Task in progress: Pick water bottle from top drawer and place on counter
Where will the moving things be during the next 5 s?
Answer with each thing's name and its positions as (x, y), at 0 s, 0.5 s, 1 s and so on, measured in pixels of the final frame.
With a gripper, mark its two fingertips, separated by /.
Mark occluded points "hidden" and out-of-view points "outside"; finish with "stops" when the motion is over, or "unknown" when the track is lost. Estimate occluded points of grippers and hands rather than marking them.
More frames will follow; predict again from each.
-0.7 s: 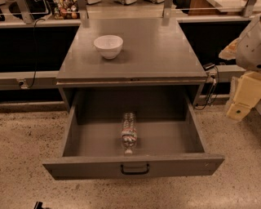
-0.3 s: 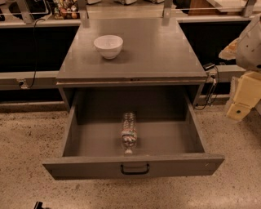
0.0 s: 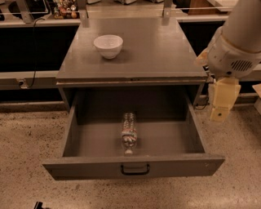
robot gripper with yellow fingers: (195, 62)/(216, 121) (170, 78)/(201, 130) (160, 83)/(195, 133) (143, 87)/(184, 128) (137, 89)/(180, 125) (133, 93)/(177, 126) (125, 104)/(166, 129) (116, 114)/(155, 135) (108, 123)/(148, 140) (110, 128)/(141, 140) (116, 126)/(139, 135)

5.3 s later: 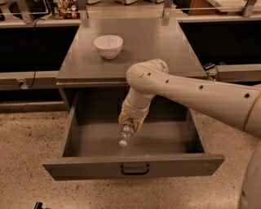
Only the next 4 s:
clear plastic water bottle: (128, 125) (143, 109) (157, 91) (161, 71) (160, 59) (156, 53) (153, 51) (150, 51) (146, 54)
robot gripper with yellow fingers: (120, 124)/(137, 131) (134, 108)/(150, 118) (148, 91)/(164, 102) (152, 70)/(169, 81) (150, 57)/(166, 69) (147, 51)/(161, 64) (144, 50)/(156, 64) (140, 44)/(157, 64) (135, 35)/(164, 70)

